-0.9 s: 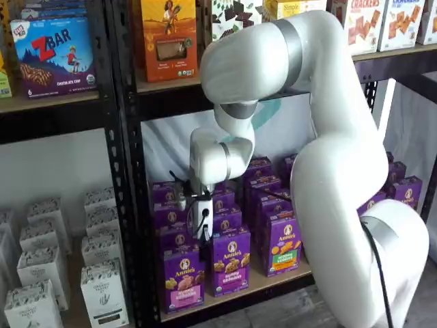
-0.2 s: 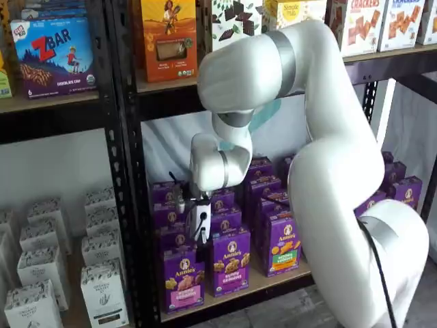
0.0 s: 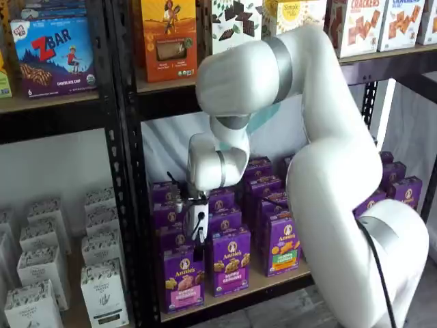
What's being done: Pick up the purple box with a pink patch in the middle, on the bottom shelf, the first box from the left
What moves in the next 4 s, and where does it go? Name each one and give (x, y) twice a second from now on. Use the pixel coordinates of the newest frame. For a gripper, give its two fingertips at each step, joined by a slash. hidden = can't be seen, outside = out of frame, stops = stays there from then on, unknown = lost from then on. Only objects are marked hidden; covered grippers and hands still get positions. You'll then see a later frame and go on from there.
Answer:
robot gripper: (199, 262)/(195, 249) (197, 266)/(193, 253) (196, 273)/(191, 260) (194, 279)/(190, 266) (193, 279)/(190, 269) (192, 279)/(190, 272) (192, 279)/(190, 271) (193, 277)/(191, 270) (195, 276)/(193, 268)

